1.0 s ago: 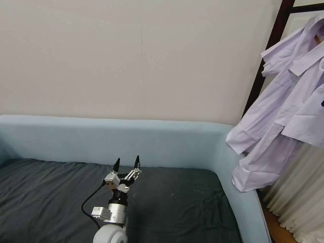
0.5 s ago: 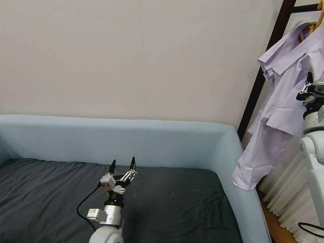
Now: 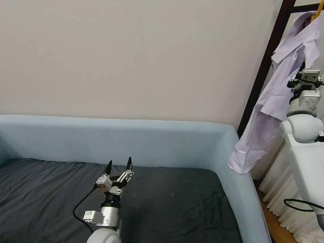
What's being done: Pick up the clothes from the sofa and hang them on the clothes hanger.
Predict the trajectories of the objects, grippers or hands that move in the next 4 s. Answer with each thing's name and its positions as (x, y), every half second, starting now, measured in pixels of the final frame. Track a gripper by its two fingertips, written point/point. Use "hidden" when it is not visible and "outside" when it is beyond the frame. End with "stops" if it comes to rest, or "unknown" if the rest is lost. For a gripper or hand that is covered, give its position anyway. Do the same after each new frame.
lavender short-sleeved shirt: (276, 91) (272, 92) (269, 91) (269, 89) (267, 92) (267, 94) stops
yellow clothes hanger: (303, 36) (298, 36) (294, 35) (295, 32) (291, 37) stops
robot's left gripper: (111, 162)/(129, 158) (109, 162)/(126, 158) (110, 161)/(127, 158) (109, 162)/(127, 158) (110, 163)/(127, 159) (108, 164)/(126, 160) (100, 162)/(119, 157) (95, 170)/(120, 168) (98, 187)/(123, 183)
robot's right gripper: (306, 62)/(306, 62) (293, 61)/(293, 61) (294, 57)/(294, 57) (294, 55)/(294, 55) (289, 59)/(288, 59) (287, 51)/(276, 51) (260, 80)/(239, 83) (278, 158)/(251, 159) (273, 188)/(245, 186)

